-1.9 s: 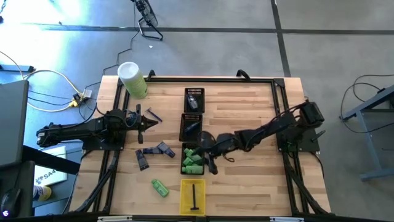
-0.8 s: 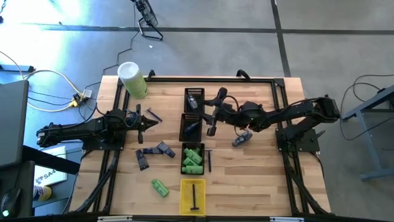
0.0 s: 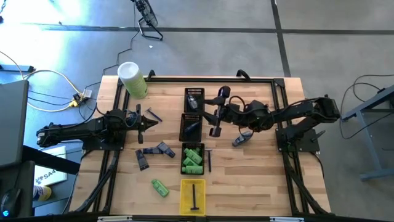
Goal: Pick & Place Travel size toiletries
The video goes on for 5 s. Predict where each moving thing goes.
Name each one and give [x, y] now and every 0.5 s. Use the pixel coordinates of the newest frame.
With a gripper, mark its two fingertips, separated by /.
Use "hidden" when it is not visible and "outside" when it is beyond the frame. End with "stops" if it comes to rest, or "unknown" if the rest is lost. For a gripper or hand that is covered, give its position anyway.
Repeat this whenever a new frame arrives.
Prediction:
robot's right gripper: [199, 108]/[200, 100] [199, 110]/[201, 101] [202, 108]/[207, 102] [206, 131]/[209, 126] [213, 150]/[217, 147] [209, 160]/[213, 156] [207, 162]/[208, 161] [208, 164]/[208, 164] [209, 163]/[209, 163] [211, 157]/[211, 157] [218, 154]/[218, 154]

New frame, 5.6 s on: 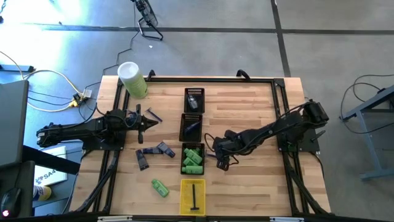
dark blue disposable razor: [213, 156] [213, 156] [213, 156] [213, 156] [214, 157] [214, 154] [215, 151] [216, 149] [210, 149] [206, 153] [200, 164]
robot's right gripper: [218, 157]/[220, 149] [217, 156]/[219, 149] [216, 158]/[218, 151] [216, 158]/[218, 151] [215, 159]/[216, 154] [215, 158]/[216, 156] [216, 157]/[216, 156] [219, 148]/[219, 148] [211, 151]/[211, 150] [208, 156]/[208, 155] [202, 163]/[202, 162]

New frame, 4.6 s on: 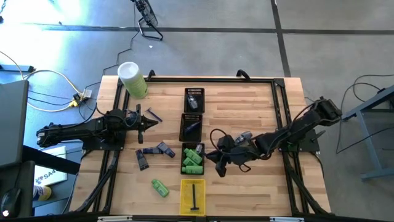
dark blue disposable razor: [206, 154] [198, 166] [191, 178] [195, 189] [195, 190] [194, 195] [192, 196] stops
robot's right gripper: [207, 157]/[208, 156] [200, 165]/[201, 164] [194, 181]/[194, 180] [199, 192]/[200, 191] [199, 191]/[200, 190] [198, 196]/[199, 195] [197, 196]/[199, 193] [199, 185]/[200, 182] [209, 164]/[209, 163] [213, 146]/[213, 146] [212, 141]/[212, 141]

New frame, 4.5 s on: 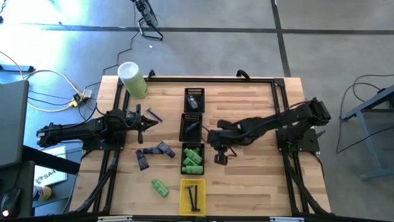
robot's left gripper: [158, 123]/[158, 123] [158, 123]/[158, 123] [158, 122]/[158, 123] [158, 122]/[158, 123] [158, 122]/[158, 123] [158, 123]/[158, 123] [158, 123]/[158, 123] [158, 122]/[158, 123] [159, 120]/[159, 120] [162, 118]/[162, 118] [167, 131]/[167, 131]
robot's right gripper: [213, 146]/[213, 146] [212, 141]/[212, 141] [223, 120]/[223, 120] [234, 115]/[234, 115] [239, 115]/[239, 115] [240, 120]/[240, 120] [248, 117]/[248, 117] [246, 123]/[246, 123] [248, 119]/[248, 119] stops

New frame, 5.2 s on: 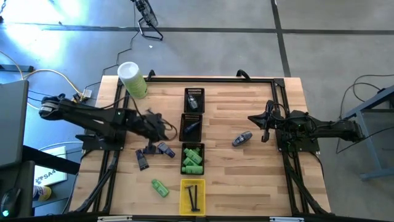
robot's left gripper: [168, 139]/[168, 139] [169, 144]/[169, 146] [169, 141]/[168, 152] [168, 143]/[167, 154] [166, 143]/[164, 154] [169, 145]/[167, 156] [169, 146]/[166, 157] [169, 147]/[167, 155] [169, 147]/[167, 154] stops

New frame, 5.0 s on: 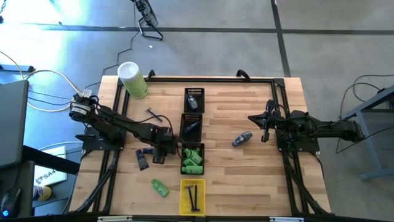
gray-blue toiletry tube: [167, 148] [169, 143] [174, 135] [183, 127] [188, 125] [189, 126] stops
robot's left gripper: [169, 146]/[168, 151] [169, 143]/[168, 147] [175, 137]/[175, 141] [186, 121]/[187, 125] [188, 118]/[190, 120] [191, 119]/[194, 121] [191, 119]/[194, 121] [190, 119]/[195, 123] [185, 118]/[189, 123] [171, 137]/[172, 143] [154, 143]/[156, 149]

